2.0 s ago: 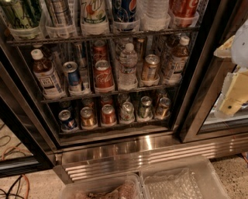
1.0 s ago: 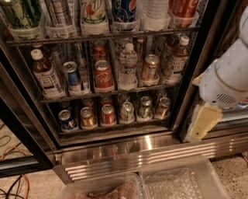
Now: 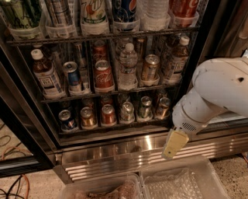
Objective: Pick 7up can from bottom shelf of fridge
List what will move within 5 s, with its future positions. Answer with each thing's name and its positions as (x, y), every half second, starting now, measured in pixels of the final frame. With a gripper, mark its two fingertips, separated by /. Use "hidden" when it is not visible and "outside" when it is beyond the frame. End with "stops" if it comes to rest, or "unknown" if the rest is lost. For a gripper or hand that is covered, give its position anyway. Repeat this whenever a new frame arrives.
yellow-fingered robot gripper: (166, 158)/(176, 108) (153, 162)/(167, 118) (140, 166)/(160, 126) (130, 161)/(154, 125) (127, 159)/(153, 124) (125, 155)/(152, 124) (123, 152)/(152, 124) (125, 148)/(156, 124) (125, 143)/(157, 123) (119, 137)/(150, 122) (119, 136)/(150, 123)

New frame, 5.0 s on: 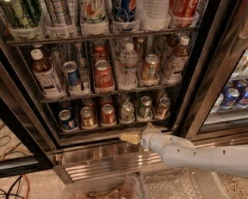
yellow-fingered robot gripper: (119, 136)/(150, 123) (113, 138)/(143, 121) (106, 141)/(137, 120) (104, 139)/(136, 119) (106, 137)/(139, 119) (108, 132)/(141, 117) (110, 128)/(139, 115) (113, 127)/(138, 115) (116, 121)/(138, 112) (119, 115)/(136, 109) (117, 113)/(135, 108)

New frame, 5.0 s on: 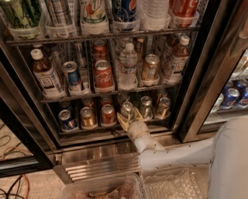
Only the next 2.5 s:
silver-green 7up can: (127, 112) (126, 112) (126, 112) (126, 112) (123, 111) (124, 118)
yellow-fingered robot gripper: (117, 113)/(135, 108) (117, 113)/(134, 108) (117, 113)/(133, 107) (117, 112)/(133, 106) (114, 113)/(130, 105) (115, 122)/(131, 112)

